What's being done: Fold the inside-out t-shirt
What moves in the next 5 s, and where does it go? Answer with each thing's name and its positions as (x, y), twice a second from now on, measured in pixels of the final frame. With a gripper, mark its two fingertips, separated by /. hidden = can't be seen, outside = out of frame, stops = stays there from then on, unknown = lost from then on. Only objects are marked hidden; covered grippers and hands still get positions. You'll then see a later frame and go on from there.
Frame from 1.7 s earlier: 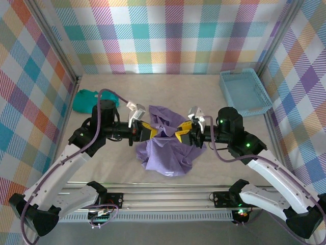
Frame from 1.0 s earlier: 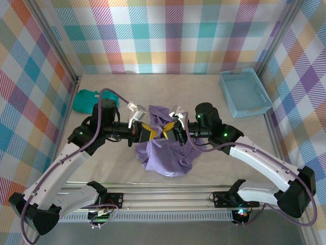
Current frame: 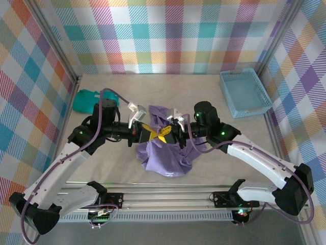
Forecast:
robot's left gripper: (156, 134)/(156, 134) (151, 132)/(155, 137) (154, 135)/(158, 138) (154, 135)/(154, 135) (151, 132)/(151, 132) (151, 131)/(152, 131) (148, 127)/(148, 127) (136, 126)/(144, 128) (131, 131)/(141, 133) (147, 131)/(147, 131) (153, 139)/(153, 139)
robot's right gripper: (159, 136)/(159, 136) (161, 134)/(161, 134) (159, 129)/(159, 129) (160, 130)/(160, 129) (160, 140)/(160, 136) (163, 139)/(167, 132) (161, 137)/(161, 137) (157, 133)/(157, 133) (156, 130)/(156, 130) (161, 130)/(161, 129) (168, 132)/(169, 131)

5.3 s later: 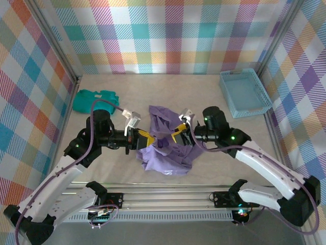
robot's left gripper: (154, 139)/(154, 139) (154, 138)/(154, 138) (154, 136)/(154, 137) (152, 134)/(152, 134) (144, 129)/(145, 130) (131, 132)/(139, 136) (153, 138)/(158, 142) (159, 141)/(159, 141) (156, 129)/(156, 129) (158, 134)/(160, 135) (151, 125)/(158, 125)
robot's right gripper: (172, 136)/(175, 131) (168, 141)/(172, 135) (163, 145)/(168, 139) (168, 139)/(168, 139) (161, 139)/(161, 139) (157, 135)/(158, 135) (161, 131)/(161, 131) (162, 132)/(162, 131) (164, 140)/(169, 134) (164, 135)/(164, 135) (167, 139)/(167, 139)

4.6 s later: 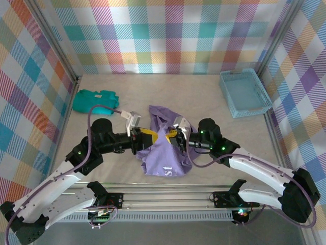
robot's left gripper: (156, 134)/(158, 136) (152, 129)/(159, 130) (145, 132)/(155, 132) (127, 133)/(139, 132) (115, 131)/(127, 128) (142, 143)/(152, 142) (149, 147)/(158, 147) (147, 148)/(157, 149) (146, 146)/(155, 147) (134, 135)/(144, 135) (129, 139)/(140, 137)
robot's right gripper: (166, 136)/(166, 135) (166, 138)/(166, 137) (163, 142)/(163, 142) (164, 136)/(164, 136) (167, 152)/(167, 151) (180, 161)/(182, 159) (177, 152)/(184, 148) (175, 149)/(184, 145) (174, 146)/(180, 144) (171, 138)/(171, 137) (161, 158)/(161, 158)

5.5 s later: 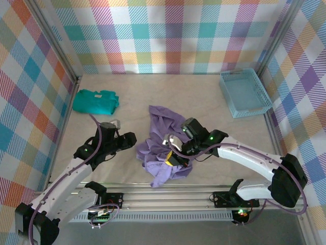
purple t-shirt: (169, 147) (169, 146) (169, 146) (169, 146) (169, 145) (166, 141) (162, 139) (162, 139) (162, 139) (155, 133) (147, 125)
robot's left gripper: (123, 140)/(133, 137) (140, 150)/(149, 150) (147, 170)/(155, 170) (152, 173)/(158, 172) (154, 168)/(154, 168) (125, 111)/(126, 111) (110, 109)/(110, 109) (109, 109)/(109, 109) (110, 109)/(110, 109) (94, 92)/(94, 92) (71, 72)/(71, 72)
robot's right gripper: (166, 162)/(166, 162) (172, 145)/(172, 145) (172, 144)/(172, 144) (172, 144)/(172, 143) (173, 143)/(173, 143) (163, 127)/(168, 123) (184, 135)/(192, 131) (188, 134)/(193, 132) (191, 136)/(193, 135) (207, 109)/(207, 109) (214, 113)/(214, 113)

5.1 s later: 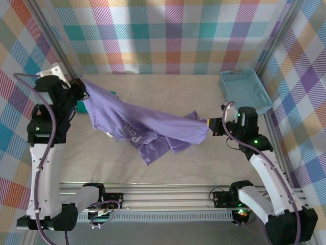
purple t-shirt: (145, 123) (145, 129) (146, 130) (146, 129) (143, 116) (144, 107) (150, 107) (151, 76) (140, 113) (147, 119) (154, 126)
robot's left gripper: (78, 81)/(78, 80) (95, 99)/(95, 99) (98, 99)/(98, 99) (98, 99)/(98, 99) (74, 70)/(74, 70) (2, 53)/(2, 53) (82, 42)/(82, 42) (26, 38)/(26, 38) (2, 35)/(3, 34) (89, 36)/(89, 36) (104, 56)/(114, 53)
robot's right gripper: (209, 120)/(209, 120) (195, 113)/(196, 113) (195, 125)/(201, 126) (196, 127)/(198, 128) (217, 86)/(217, 86) (262, 73)/(262, 72) (232, 59)/(232, 59) (264, 62)/(265, 62) (277, 68)/(278, 68) (225, 53)/(226, 53) (207, 67)/(213, 66)

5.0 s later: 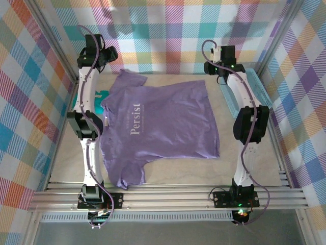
robot's left gripper: (104, 56)/(113, 52) (164, 120)/(172, 125) (178, 148)/(182, 157) (173, 150)/(173, 150) (170, 144)/(170, 144) (172, 144)/(172, 145) (172, 145)/(172, 145) (171, 146)/(171, 146) (171, 146)/(171, 146) (171, 146)/(172, 146) (171, 141)/(171, 141)
robot's right gripper: (207, 66)/(213, 66) (210, 137)/(219, 138) (214, 150)/(218, 152) (213, 137)/(213, 137) (204, 126)/(207, 126) (202, 135)/(209, 136) (202, 127)/(207, 128) (211, 123)/(212, 123) (203, 130)/(210, 132) (204, 128)/(205, 129) (209, 117)/(209, 117)

